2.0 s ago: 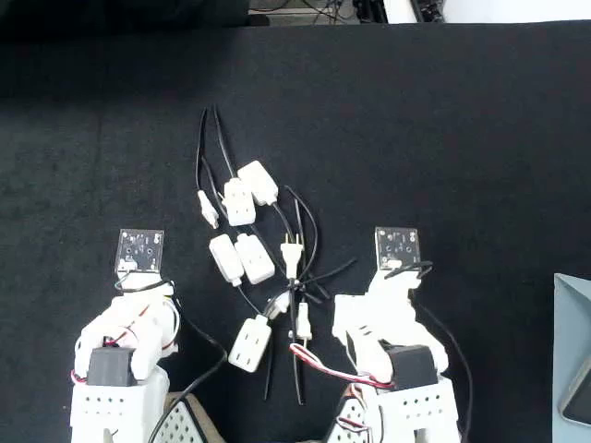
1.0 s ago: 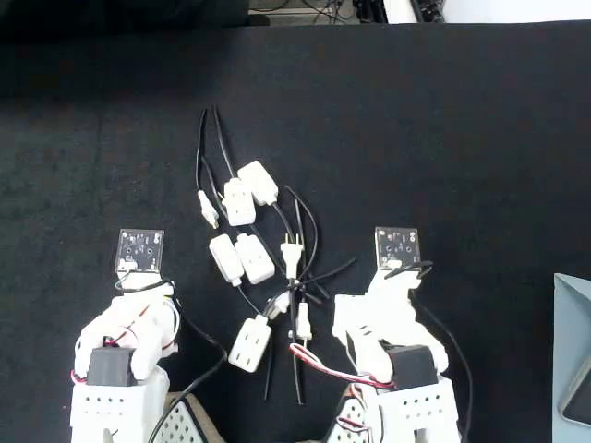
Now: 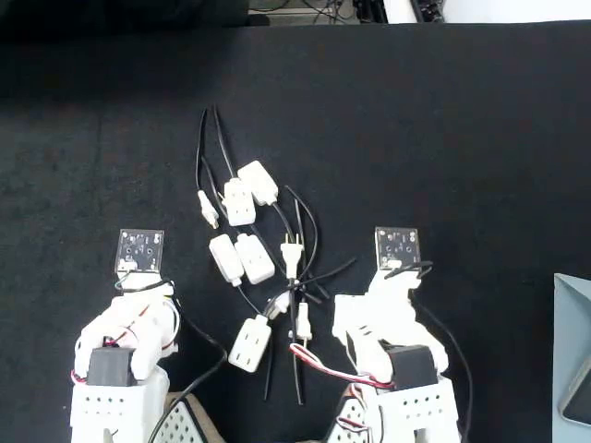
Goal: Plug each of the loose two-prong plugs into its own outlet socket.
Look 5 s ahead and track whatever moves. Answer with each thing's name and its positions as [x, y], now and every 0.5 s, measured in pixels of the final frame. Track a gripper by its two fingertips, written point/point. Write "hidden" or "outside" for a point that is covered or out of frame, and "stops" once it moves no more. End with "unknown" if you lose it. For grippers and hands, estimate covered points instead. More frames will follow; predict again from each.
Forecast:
white two-prong plug with black cord: [292, 257] [292, 257] [292, 257] [292, 257] [292, 257] [292, 257] hidden hidden [336, 152] [362, 154] [378, 172]
left gripper: [148, 293]/[155, 293] [137, 289]/[144, 289] [126, 285]/[133, 284] stops
right gripper: [380, 293]/[388, 293] [381, 293]/[388, 293] [381, 292]/[389, 292] [354, 280]/[368, 277] [320, 266]/[342, 258] [287, 252]/[316, 240] [287, 255]/[307, 246] [313, 214]/[332, 209] [334, 174]/[373, 171] [355, 174]/[400, 182] [382, 206]/[418, 203]

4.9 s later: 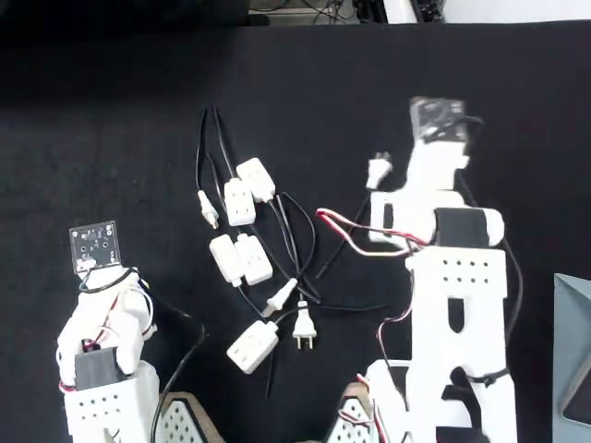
white two-prong plug with black cord: [378, 172] hidden hidden [379, 172] hidden hidden hidden hidden hidden hidden [385, 233]
white two-prong plug with black cord: [280, 298] [280, 298] [280, 298] [280, 298] [280, 298] [280, 298] [280, 298] [279, 298] [277, 296] [270, 284] [270, 284]
right gripper: [380, 199]/[421, 203] [389, 231]/[407, 202] [365, 241]/[376, 212] [341, 251]/[345, 222] [338, 240]/[343, 220] [347, 227]/[352, 207] [355, 224]/[360, 205] [356, 225]/[360, 212] [361, 217]/[367, 205] [372, 201]/[385, 189] [373, 194]/[401, 178]

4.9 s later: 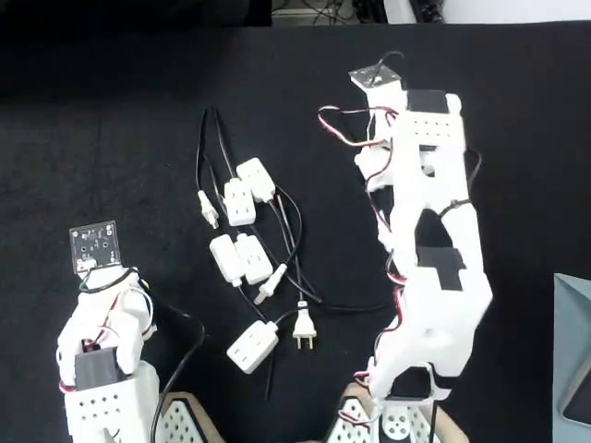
white two-prong plug with black cord: [386, 232] [383, 236] [383, 236] [383, 236] [382, 239] [379, 240] [377, 242] [374, 248] [330, 244] [294, 257] [258, 271]
left gripper: [122, 284]/[129, 283] [122, 284]/[129, 283] [122, 284]/[129, 283] [122, 284]/[129, 283] [122, 284]/[129, 283] [122, 284]/[129, 283] [122, 284]/[129, 283] [122, 284]/[129, 283] [110, 246]/[116, 245] [161, 227]/[167, 227] [211, 209]/[217, 209]
right gripper: [376, 191]/[404, 175] [362, 206]/[389, 189] [364, 220]/[390, 205] [373, 234]/[394, 220] [375, 238]/[392, 225] [372, 238]/[385, 228] [370, 240]/[383, 230] [366, 247]/[380, 236] [322, 250]/[337, 240] [287, 264]/[302, 254] [251, 279]/[267, 268]

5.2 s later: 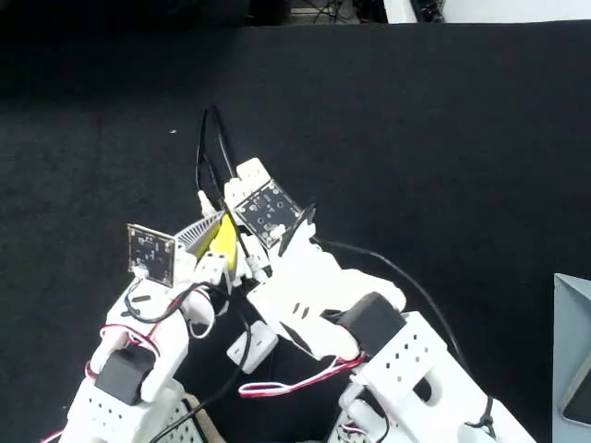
white two-prong plug with black cord: [258, 271] [258, 277] [255, 292] [256, 298] [261, 306] [275, 280] [302, 246] hidden hidden hidden hidden
white outlet socket with black cord: [252, 346] [252, 346] [252, 346] [252, 346] [252, 346] [252, 346] [252, 346] [252, 346] [252, 346] [248, 347] [240, 348]
left gripper: [223, 211]/[227, 214] [227, 220]/[232, 222] [204, 207]/[210, 208] [231, 231]/[236, 235] [254, 250]/[259, 254] [207, 223]/[214, 225] [177, 222]/[184, 222] [193, 240]/[210, 237] [209, 258]/[235, 253] [206, 261]/[243, 248] [193, 258]/[217, 250]
right gripper: [251, 279]/[267, 268] [249, 285]/[264, 271] [244, 301]/[257, 281] [247, 309]/[259, 285] [251, 313]/[263, 291] [269, 275]/[287, 278] [294, 241]/[316, 243] [316, 238]/[336, 239] [337, 234]/[356, 235] stops

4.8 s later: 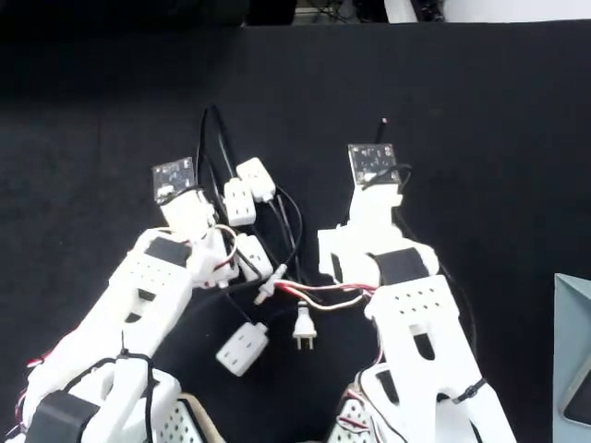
white outlet socket with black cord: [221, 260] [217, 258] [216, 257] [216, 257] [206, 259] [181, 248] [136, 196] [130, 193] [158, 235] [186, 277] [197, 293]
white outlet socket with black cord: [243, 348] [236, 349] [234, 349] [234, 349] [224, 351] [208, 350] [200, 344] stops
white outlet socket with black cord: [252, 258] [252, 258] [252, 258] [253, 258] [235, 250] [222, 245] stops
left gripper: [202, 263]/[229, 255] [180, 249]/[200, 243] [189, 245]/[227, 235] [202, 250]/[252, 237] [192, 252]/[226, 242] [168, 240]/[191, 231] [120, 182]/[143, 168] [115, 174]/[139, 164] [148, 218]/[171, 218] [180, 262]/[202, 273] [186, 268]/[206, 281]

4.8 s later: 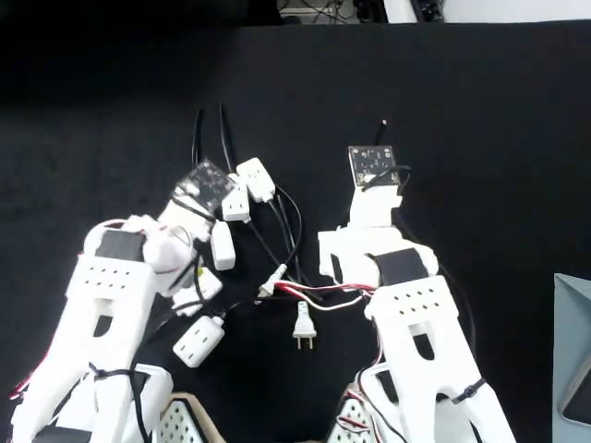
white outlet socket with black cord: [197, 293] [197, 293] [197, 293] [188, 285] [178, 277] [169, 273] [161, 268] [165, 271] [173, 276] [182, 281] [184, 282]
left gripper: [183, 263]/[202, 273] [189, 274]/[211, 289] [194, 285]/[219, 305] [183, 273]/[210, 289] [170, 259]/[199, 271] [162, 252]/[192, 261] [155, 247]/[185, 257] [157, 249]/[185, 259] [161, 254]/[188, 263] [166, 259]/[190, 267] [140, 263]/[168, 266]
right gripper: [337, 238]/[356, 239] [337, 238]/[356, 239] [336, 238]/[356, 239] [336, 238]/[356, 239] [336, 238]/[356, 239] [336, 238]/[356, 239] [336, 238]/[356, 239] [336, 238]/[356, 239] [336, 238]/[356, 239] [336, 238]/[356, 239] [299, 238]/[318, 236]

